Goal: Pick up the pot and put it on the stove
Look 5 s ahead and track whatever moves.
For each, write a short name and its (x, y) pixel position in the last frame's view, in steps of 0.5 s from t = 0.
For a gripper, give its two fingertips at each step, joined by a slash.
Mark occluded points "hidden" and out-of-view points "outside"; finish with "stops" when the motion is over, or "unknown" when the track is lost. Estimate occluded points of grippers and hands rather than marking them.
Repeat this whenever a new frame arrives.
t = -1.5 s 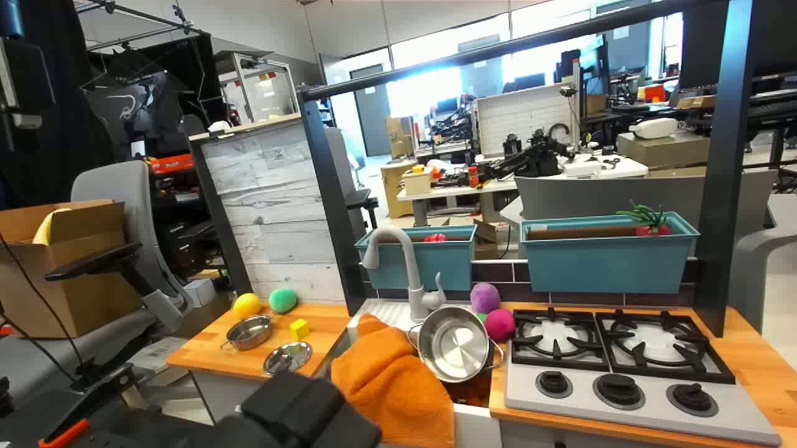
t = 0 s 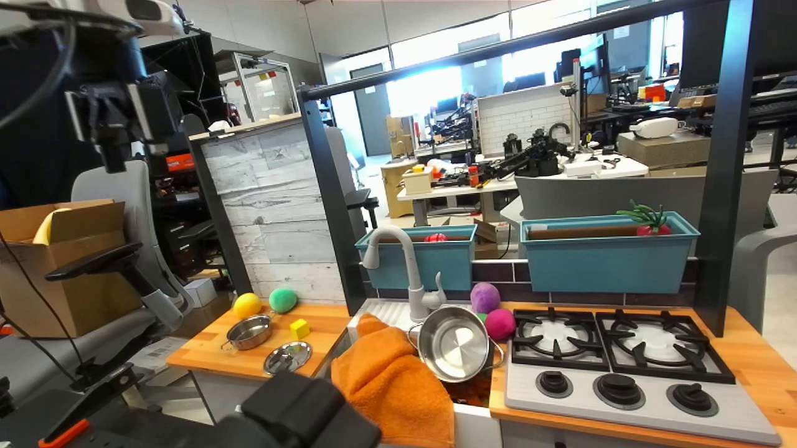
large steel pot: (455, 345) (455, 345) (455, 345) (455, 345) (455, 345) (455, 345) (455, 345) (455, 344) (455, 341) (433, 338) (468, 318)
gripper: (159, 173)/(119, 172) (275, 213)/(246, 208) (354, 254)/(324, 248) (373, 317)/(348, 305) (405, 329)/(390, 306) (455, 300)/(444, 276) (466, 326)/(465, 303) (463, 325)/(467, 310) (458, 315)/(459, 313) (431, 312)/(431, 311) (476, 292)/(476, 291)

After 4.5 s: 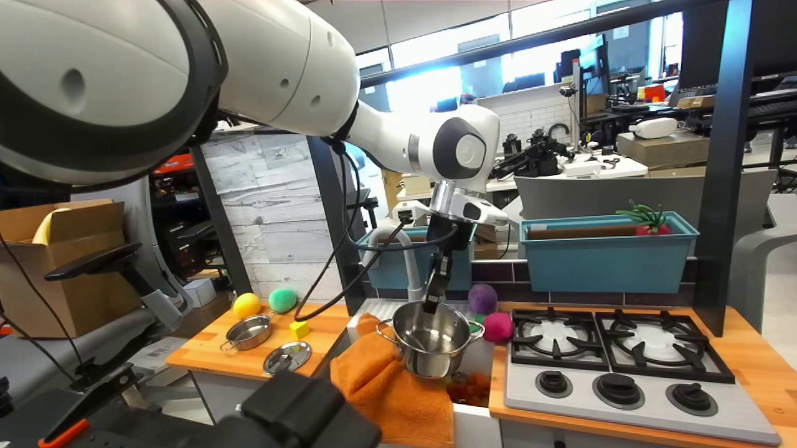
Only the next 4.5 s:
large steel pot: (431, 340) (465, 319) (475, 319) (479, 319) (500, 297) (525, 283) (534, 291) (542, 303) (548, 311) (548, 311)
gripper: (430, 313)/(430, 312) (473, 293)/(473, 292) (493, 292)/(494, 291) (496, 304)/(498, 303) (521, 275)/(524, 274) (554, 265)/(557, 264) (565, 277)/(568, 276) (557, 273)/(577, 268) (539, 266)/(585, 256) (535, 263)/(583, 253)

